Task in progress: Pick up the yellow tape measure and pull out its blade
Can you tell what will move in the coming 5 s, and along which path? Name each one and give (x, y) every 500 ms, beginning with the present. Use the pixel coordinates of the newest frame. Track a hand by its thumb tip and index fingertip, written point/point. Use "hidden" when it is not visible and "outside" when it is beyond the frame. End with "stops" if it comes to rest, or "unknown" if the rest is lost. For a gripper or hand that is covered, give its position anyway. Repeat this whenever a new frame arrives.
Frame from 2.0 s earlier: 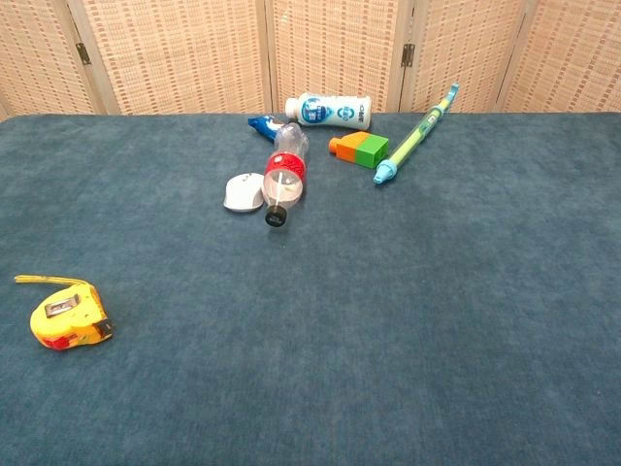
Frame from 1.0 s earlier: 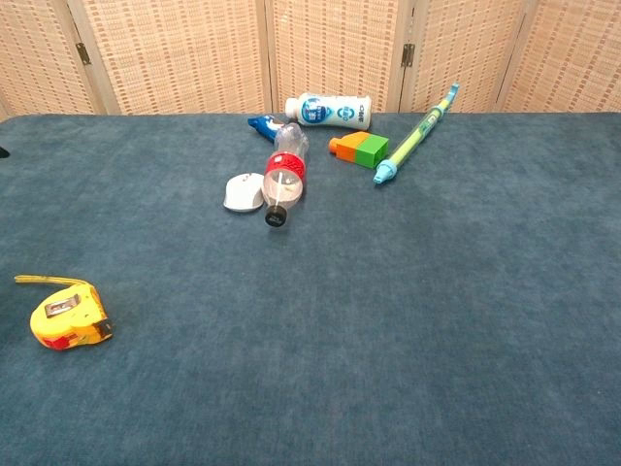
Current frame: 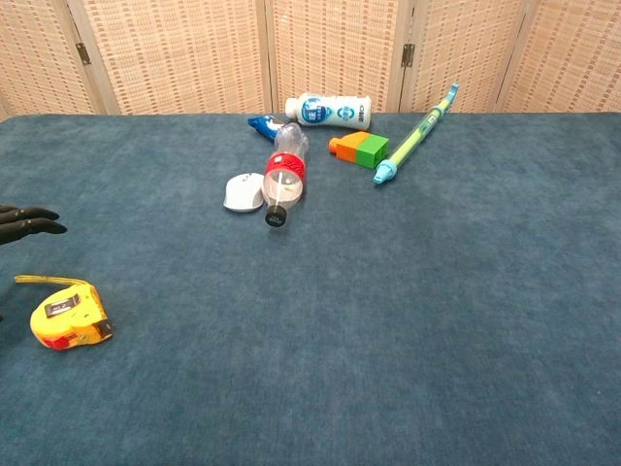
yellow tape measure: (70, 317) (73, 316) (122, 293) (121, 296) (125, 287) (132, 271) (132, 271) (137, 270) (137, 270) (139, 267) (142, 253)
left hand: (2, 318)/(66, 230) (37, 335)/(103, 249) (105, 316)/(160, 230) (86, 327)/(140, 240) (115, 311)/(158, 230) (103, 286)/(145, 212) (96, 284)/(140, 230) (107, 289)/(149, 240) (109, 294)/(150, 249) (117, 290)/(153, 247) (123, 278)/(154, 232)

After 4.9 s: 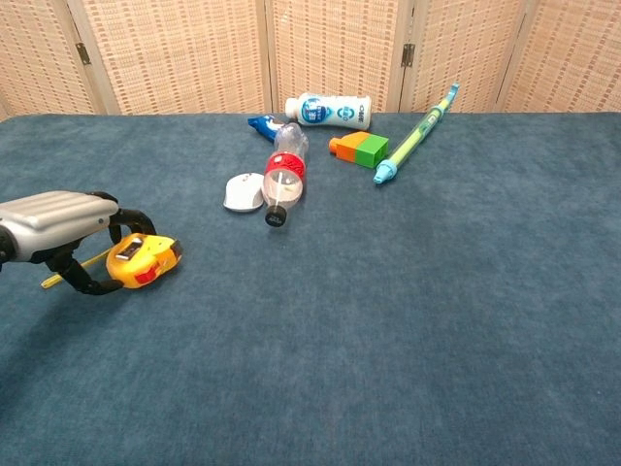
yellow tape measure: (142, 259) (144, 225) (163, 181) (197, 152) (236, 142) (248, 142) (248, 143) (241, 146) (240, 148) (237, 151) (226, 157)
left hand: (122, 283)/(154, 239) (125, 250)/(155, 202) (143, 209)/(172, 156) (177, 182)/(203, 124) (216, 174)/(241, 112) (231, 173)/(253, 113) (231, 174)/(252, 115) (222, 177)/(243, 119) (220, 180)/(241, 122) (217, 183)/(239, 125) (204, 188)/(225, 133)
right hand: outside outside (555, 164)/(502, 92) (411, 148)/(374, 98) (323, 126)/(302, 92) (304, 134)/(290, 102) (295, 143)/(284, 111) (295, 148)/(291, 118) (293, 147)/(296, 121) (291, 141)/(298, 120) (306, 127)/(313, 116)

